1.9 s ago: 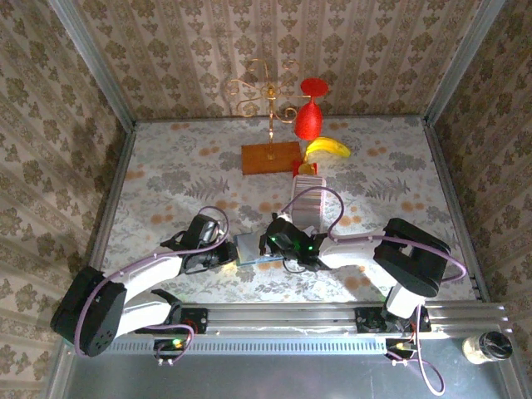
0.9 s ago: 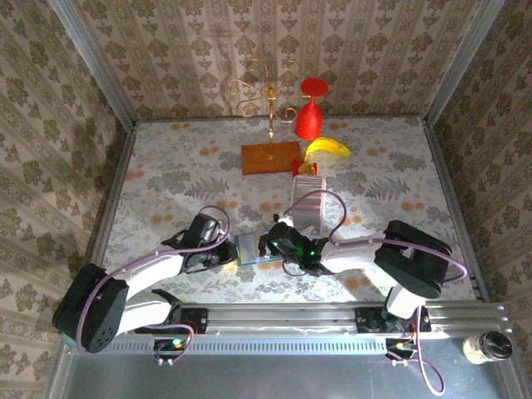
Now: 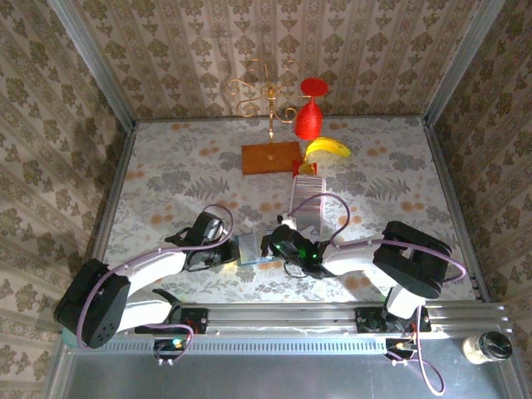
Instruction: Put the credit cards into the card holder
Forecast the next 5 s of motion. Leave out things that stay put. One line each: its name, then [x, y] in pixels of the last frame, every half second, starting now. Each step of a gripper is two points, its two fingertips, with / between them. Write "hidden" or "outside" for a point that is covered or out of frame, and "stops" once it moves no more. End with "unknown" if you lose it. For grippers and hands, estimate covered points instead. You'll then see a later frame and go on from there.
robot's right gripper: [265, 242]/[265, 242] [265, 244]/[265, 244] [263, 245]/[263, 245] [264, 245]/[264, 245] [264, 245]/[264, 245] [264, 243]/[264, 243] [265, 244]/[265, 244] [263, 245]/[263, 245] [262, 247]/[262, 247] [261, 249]/[264, 250] [257, 249]/[266, 251]

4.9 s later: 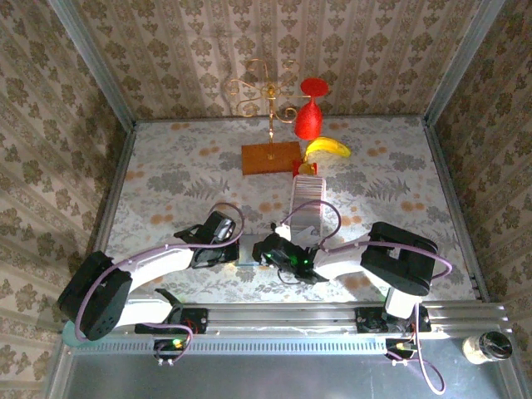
robot's left gripper: [236, 253]/[237, 253] [237, 252]/[237, 252] [237, 252]/[237, 252] [238, 252]/[238, 252] [237, 253]/[238, 252] [236, 255]/[238, 254] [236, 257]/[237, 256] [234, 258]/[235, 258] [231, 259]/[232, 259] [219, 259]/[221, 259] [216, 260]/[221, 258]
robot's right gripper: [257, 249]/[263, 251] [263, 252]/[271, 252] [261, 251]/[266, 251] [255, 251]/[257, 251] [257, 253]/[267, 252] [268, 256]/[280, 256] [262, 254]/[274, 254] [252, 253]/[262, 253] [244, 252]/[252, 253] [240, 253]/[248, 254] [243, 249]/[255, 250]

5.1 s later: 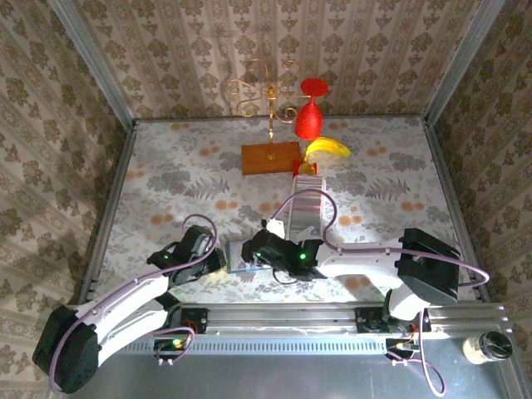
robot's left gripper: [216, 260]/[222, 258] [220, 261]/[226, 259] [221, 261]/[225, 260] [225, 260]/[225, 260] [228, 258]/[228, 258] [219, 263]/[219, 263] [198, 257]/[199, 256] [178, 252]/[183, 250] [168, 247]/[178, 241] [208, 250]/[219, 245] [215, 250]/[226, 246]
robot's right gripper: [248, 249]/[261, 251] [259, 258]/[272, 259] [254, 257]/[269, 259] [244, 257]/[259, 258] [234, 252]/[246, 254] [232, 254]/[243, 256] [222, 250]/[233, 253] [210, 250]/[220, 252] [215, 225]/[226, 226] [281, 208]/[288, 191] [311, 238]/[307, 220]

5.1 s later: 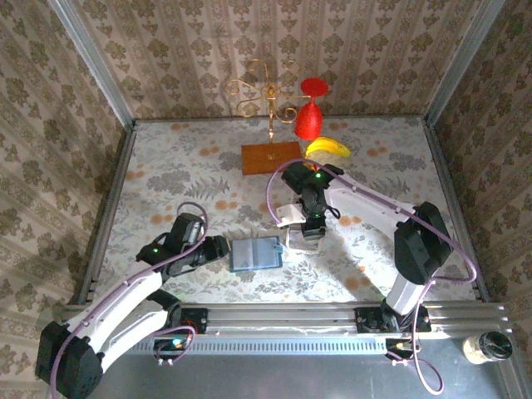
white credit card: [306, 235] hidden hidden hidden hidden hidden hidden [284, 240] [262, 250] [258, 254] [259, 256]
robot's left gripper: [215, 250]/[226, 246] [216, 250]/[226, 246] [216, 252]/[226, 248] [216, 251]/[226, 248] [217, 252]/[225, 249] [217, 252]/[225, 249] [218, 253]/[227, 250] [221, 254]/[235, 249] [225, 260]/[241, 257] stops
robot's right gripper: [310, 235]/[306, 218] [309, 233]/[305, 218] [308, 234]/[305, 224] [313, 239]/[310, 231] [312, 241]/[311, 236] [312, 239]/[312, 239] [310, 233]/[310, 233] [286, 251]/[286, 251] [265, 254]/[265, 254] [259, 258]/[259, 258] [264, 258]/[264, 258]

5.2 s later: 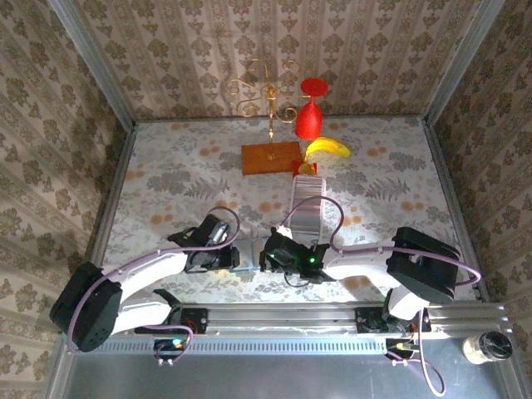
robot's left gripper: [226, 261]/[237, 260] [227, 260]/[234, 260] [228, 260]/[235, 260] [228, 252]/[241, 252] [227, 256]/[243, 256] [231, 254]/[247, 253] [232, 254]/[245, 254] stops

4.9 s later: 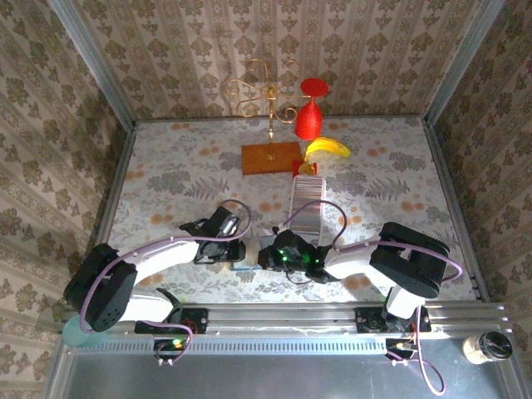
robot's right gripper: [260, 259]/[260, 259] [261, 259]/[261, 259] [262, 260]/[262, 260] [265, 259]/[265, 259] [262, 258]/[263, 258] [260, 259]/[260, 259] [255, 260]/[263, 262] [264, 262]/[270, 263] [259, 262]/[271, 262] [266, 256]/[272, 256] [265, 256]/[270, 256]

